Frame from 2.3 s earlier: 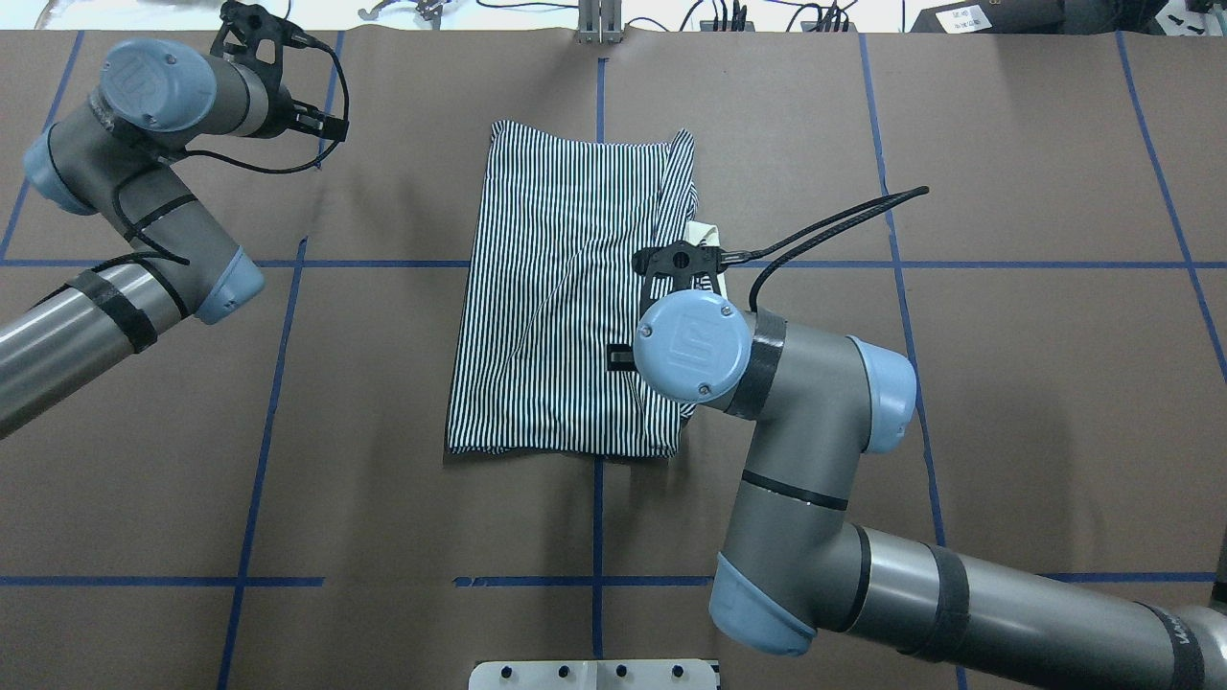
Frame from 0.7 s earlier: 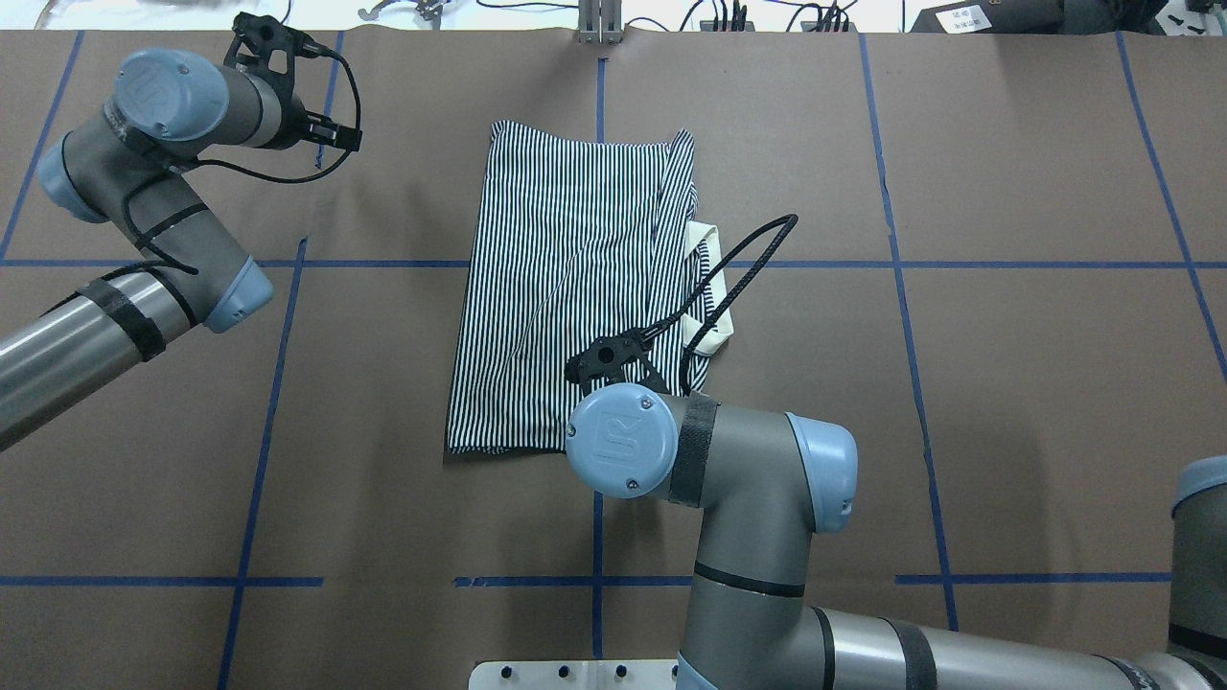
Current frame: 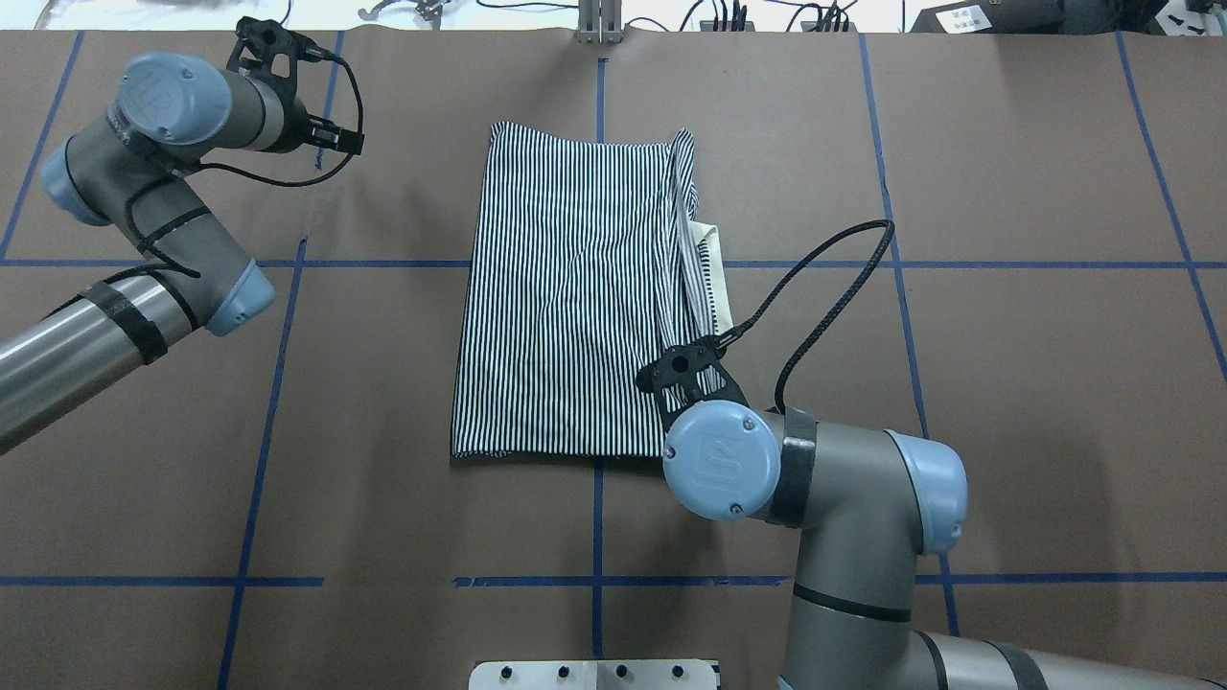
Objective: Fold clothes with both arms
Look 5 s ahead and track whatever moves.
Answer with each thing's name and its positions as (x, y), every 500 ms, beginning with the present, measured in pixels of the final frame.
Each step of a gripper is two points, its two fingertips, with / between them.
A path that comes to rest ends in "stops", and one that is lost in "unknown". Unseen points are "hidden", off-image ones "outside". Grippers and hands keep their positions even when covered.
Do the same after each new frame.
robot's left gripper: (293, 120)/(355, 141) (295, 120)/(357, 141) (298, 120)/(359, 141) (301, 122)/(363, 143) (303, 122)/(364, 143) (304, 123)/(365, 144) (306, 124)/(367, 146) (308, 127)/(369, 149) (318, 131)/(379, 151) (340, 206)/(401, 211) (396, 334)/(455, 320)
robot's right gripper: (720, 441)/(720, 441) (727, 472)/(743, 466) (695, 423)/(758, 403) (676, 396)/(712, 385) (685, 400)/(706, 394) (698, 400)/(698, 400) (720, 406)/(720, 406) (739, 419)/(742, 418) (702, 407)/(764, 393) (713, 401)/(785, 405) (714, 379)/(781, 406)

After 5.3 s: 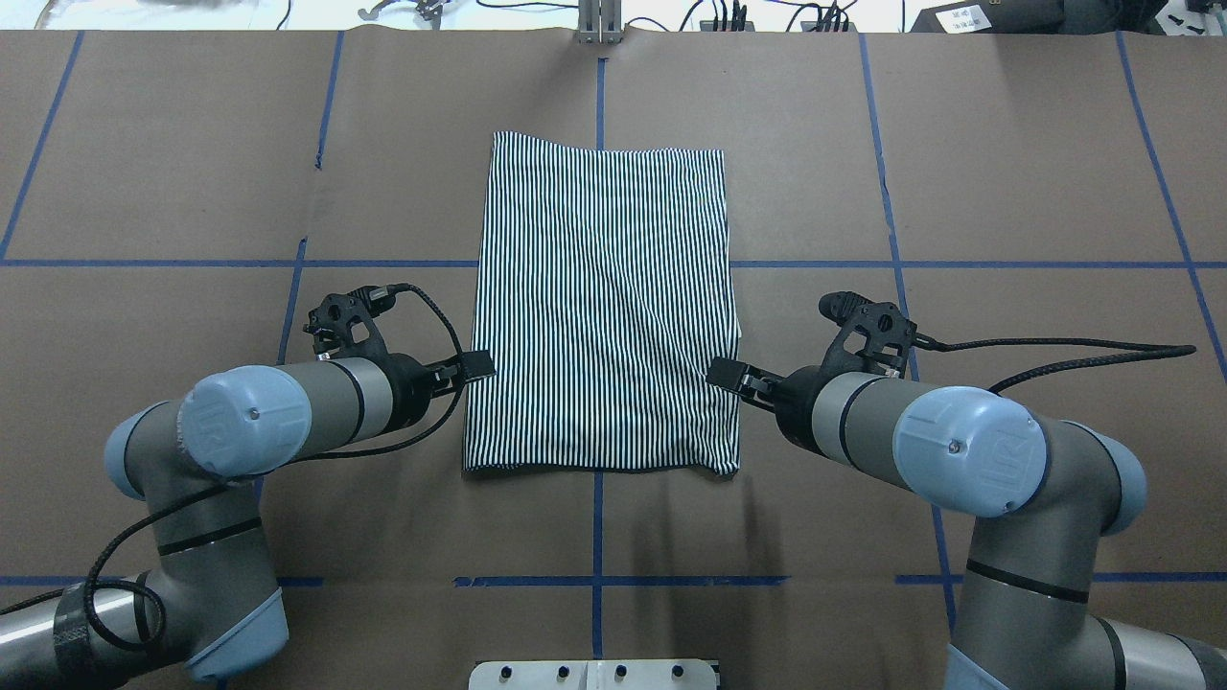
robot's left gripper: (435, 385)/(491, 364) (455, 395)/(488, 381) (466, 430)/(500, 418) (465, 442)/(499, 430) (457, 457)/(493, 445) (465, 478)/(501, 468) (469, 477)/(503, 466) (463, 474)/(503, 458) (461, 470)/(499, 454) stops

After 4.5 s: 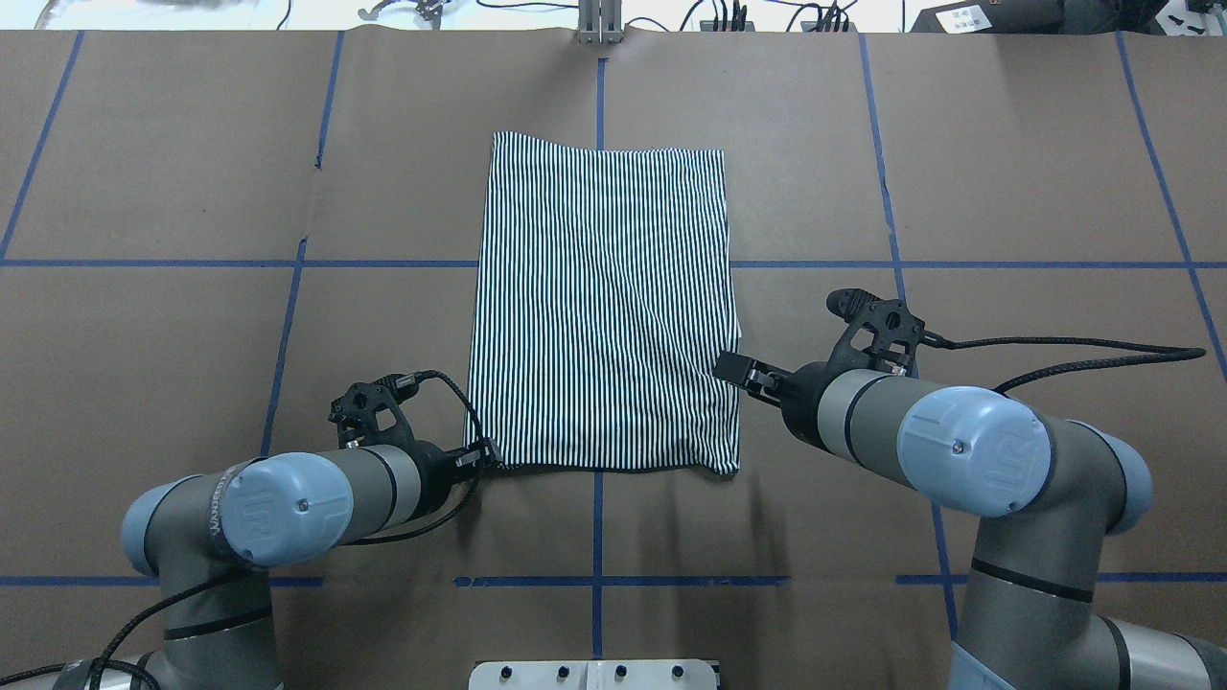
robot's left gripper: (461, 470)/(496, 455) (470, 467)/(491, 458) (480, 462)/(481, 461) stops
robot's right gripper: (722, 369)/(788, 398) (722, 369)/(788, 398) (715, 367)/(780, 399) (673, 378)/(722, 412) (668, 396)/(714, 425) (663, 400)/(710, 425) (657, 404)/(703, 427) (662, 416)/(708, 439) (664, 424)/(704, 443) (678, 427)/(679, 428) (694, 424)/(695, 425)

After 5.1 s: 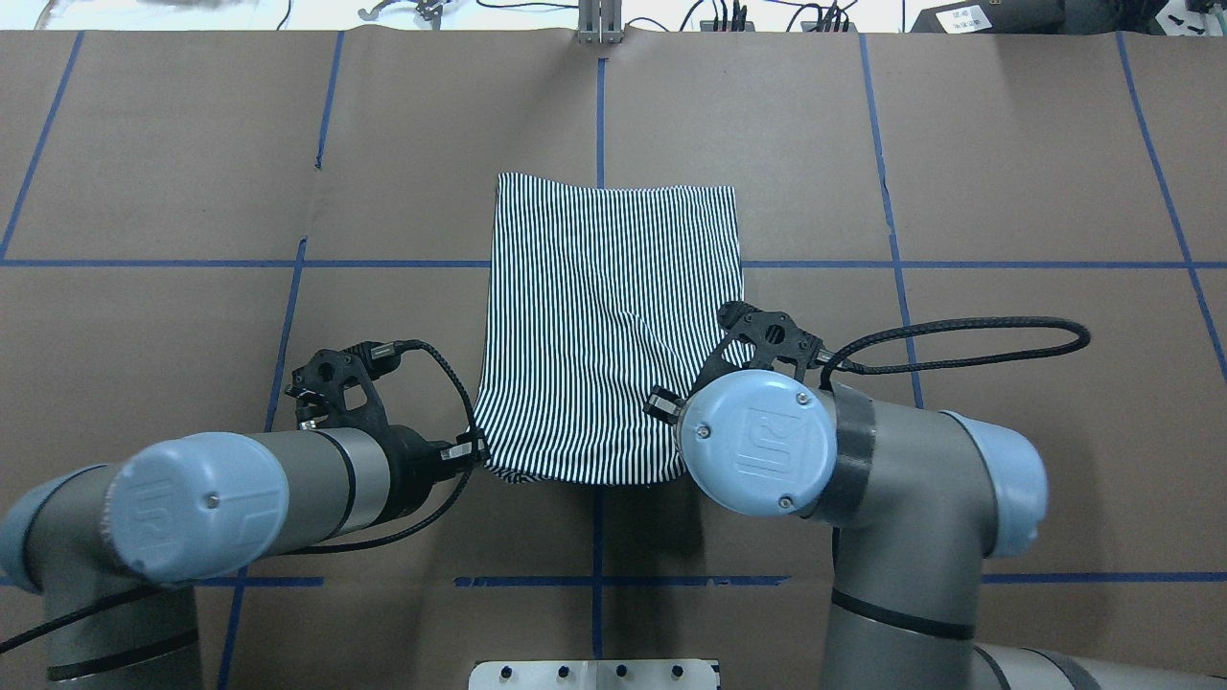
black-and-white striped garment: (612, 332) (618, 376) (621, 366) (625, 353) (625, 347) (625, 341) (625, 341) (625, 341) (625, 341) (625, 337) (646, 312)
robot's left gripper: (475, 454)/(477, 454) (450, 476)/(451, 475) (487, 369)/(489, 368) (506, 283)/(507, 283) (515, 274)/(516, 274) (514, 278)/(515, 278) (462, 259)/(508, 259) (416, 239)/(486, 246) stops
robot's right gripper: (699, 427)/(700, 428) (725, 450)/(727, 451) (710, 400)/(712, 401) (702, 335)/(703, 335) (692, 293)/(694, 294) (699, 279)/(700, 280) (654, 263)/(702, 277) (615, 313)/(685, 318) (625, 343)/(693, 337) (647, 308)/(714, 302) (692, 215)/(757, 211)

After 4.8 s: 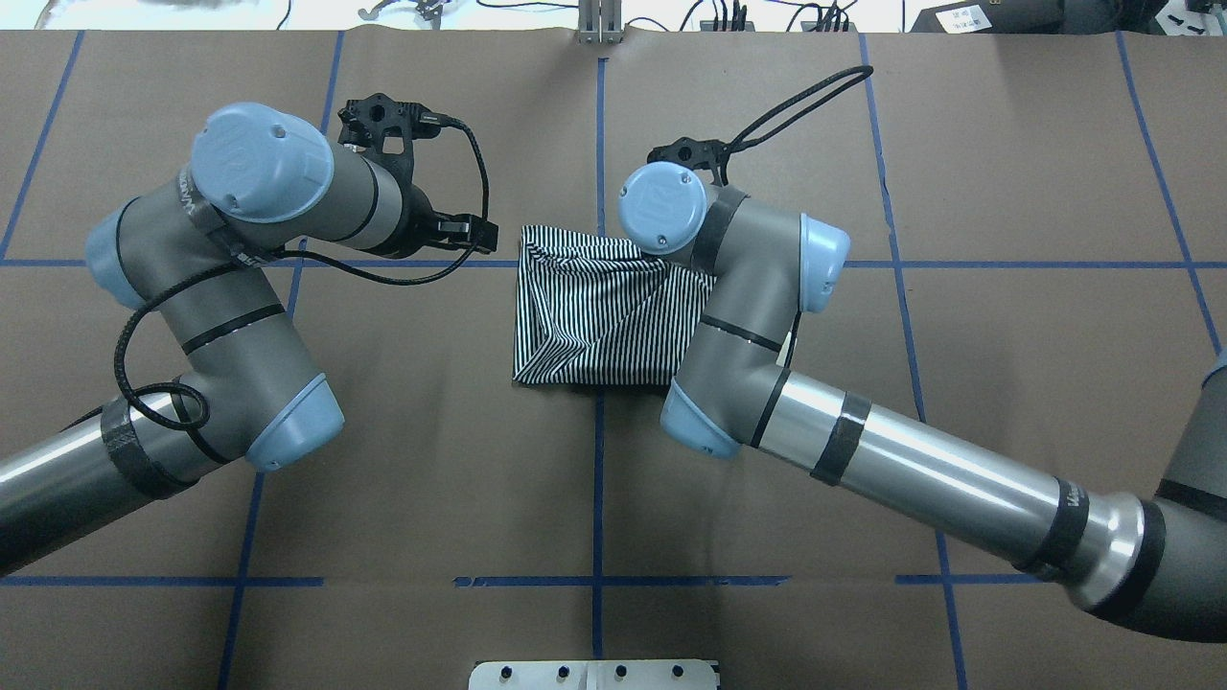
black-and-white striped garment: (646, 312) (646, 312) (646, 312) (646, 312) (646, 312) (646, 312) (646, 312) (646, 312) (640, 318) (608, 332) (608, 332)
robot's left gripper: (416, 238)/(486, 245) (420, 247)/(490, 250) (485, 327)/(553, 324) (519, 340)/(579, 335) (529, 336)/(577, 332) (540, 348)/(579, 345) (545, 370)/(562, 369) (543, 374)/(544, 374) (502, 384)/(502, 384) (475, 386)/(487, 387) (446, 320)/(509, 322)
robot's right gripper: (676, 255)/(741, 250) (677, 183)/(745, 181) (668, 156)/(739, 159) (671, 154)/(743, 157) (679, 158)/(750, 161) (683, 161)/(754, 164) stops

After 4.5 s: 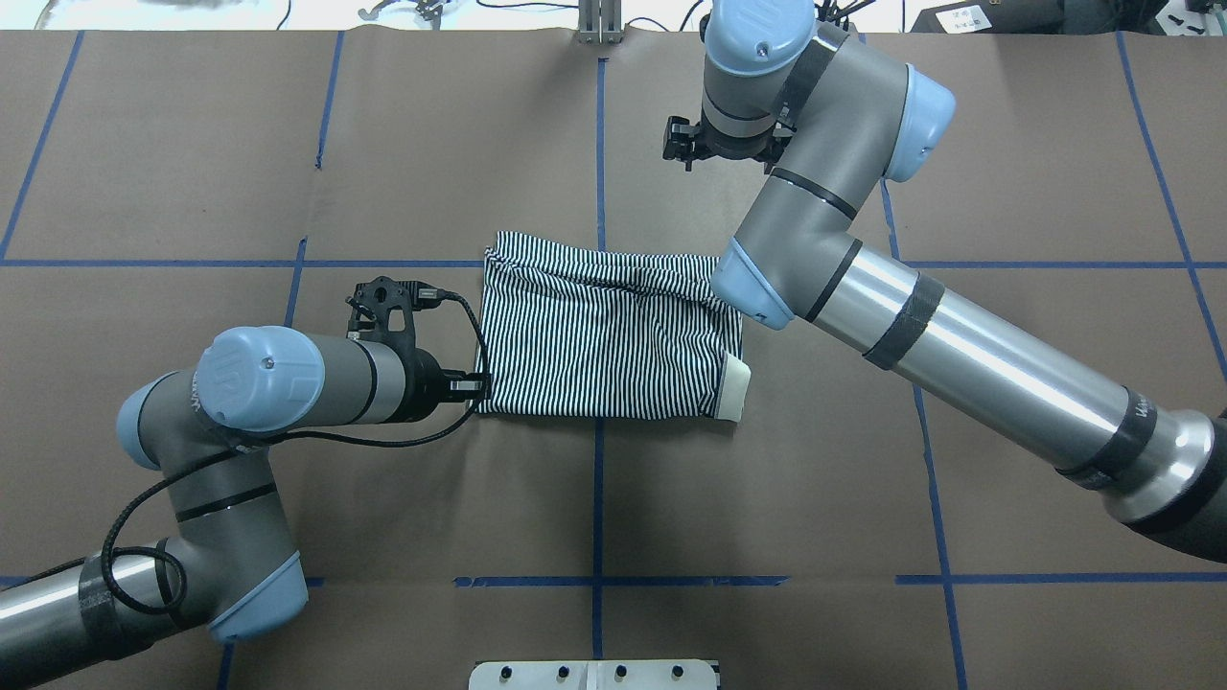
robot's left gripper: (474, 386)/(488, 386) (446, 319)/(509, 321) (475, 277)/(543, 279) (484, 287)/(550, 291) (484, 279)/(550, 284) (460, 231)/(524, 236) (453, 181)/(518, 189) (382, 134)/(458, 154) (105, 50)/(181, 97) outside outside
robot's right gripper: (689, 164)/(760, 167) (686, 168)/(757, 171) (688, 171)/(759, 174) (690, 172)/(760, 175) (691, 172)/(762, 175) (694, 174)/(765, 177) (699, 175)/(769, 178) (797, 152)/(871, 147) (1091, 141)/(1163, 123) outside outside

